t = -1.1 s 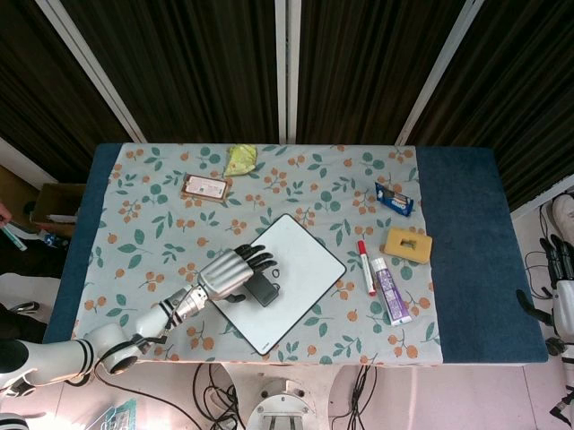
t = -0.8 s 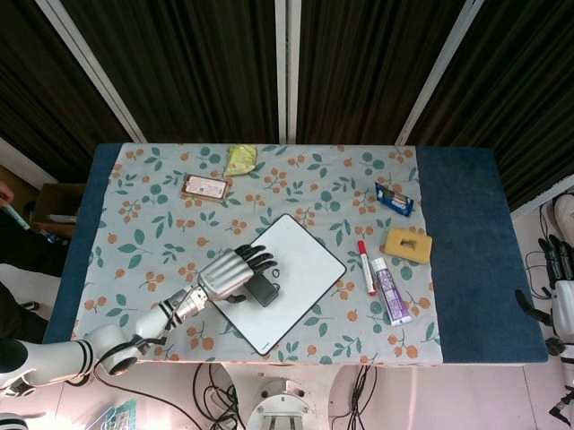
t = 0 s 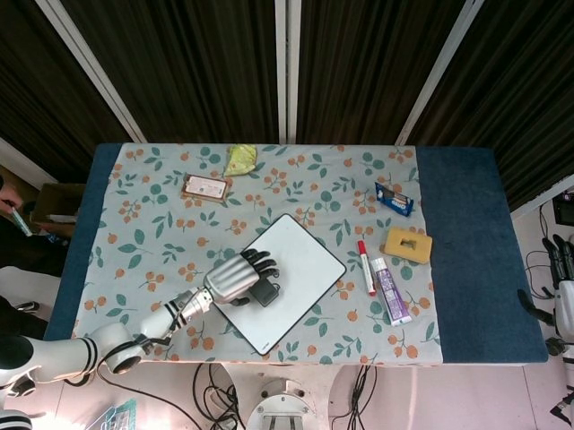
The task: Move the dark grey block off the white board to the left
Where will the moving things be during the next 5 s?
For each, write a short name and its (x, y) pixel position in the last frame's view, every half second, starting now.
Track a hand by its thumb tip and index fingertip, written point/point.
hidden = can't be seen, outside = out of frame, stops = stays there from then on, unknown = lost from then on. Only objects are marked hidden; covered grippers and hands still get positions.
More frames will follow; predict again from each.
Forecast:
dark grey block eraser: (257, 285) (257, 285) (257, 285) (261, 286) (271, 290) (275, 293) (268, 288) (274, 277) (275, 274) (271, 279) (247, 301)
left robot hand: (249, 300)/(278, 272) (252, 297)/(274, 275) (254, 295)/(272, 277) (257, 295)/(273, 277) (267, 299)/(283, 280) (271, 302)/(287, 285) (264, 297)/(280, 280) (271, 286)/(286, 268) (272, 283)/(286, 264) (268, 288)/(283, 269) (242, 311)/(258, 292)
human hand: (12, 211)/(18, 209) (4, 263)/(11, 262) (7, 207)/(15, 208) (8, 191)/(17, 193) (24, 234)/(36, 233) outside (13, 226)/(23, 220) (19, 209)/(30, 205) outside outside (39, 223)/(46, 218)

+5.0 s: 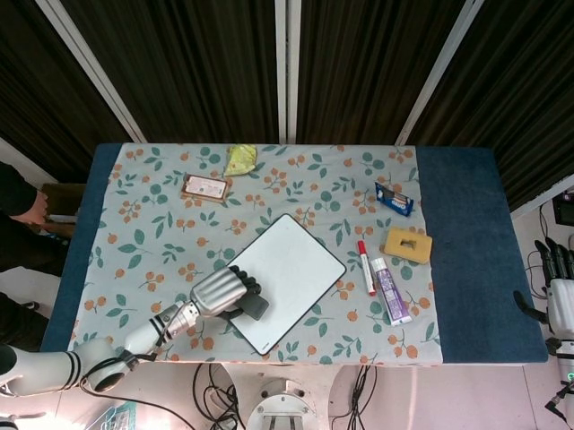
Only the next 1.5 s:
dark grey block eraser: (247, 301) (214, 247) (196, 235) (192, 233)
left robot hand: (242, 311)/(258, 292) (213, 259)/(223, 238) (197, 248)/(206, 227) (185, 252)/(198, 206)
human hand: (39, 223)/(46, 218) (18, 254)/(27, 250) outside (2, 196)/(8, 190)

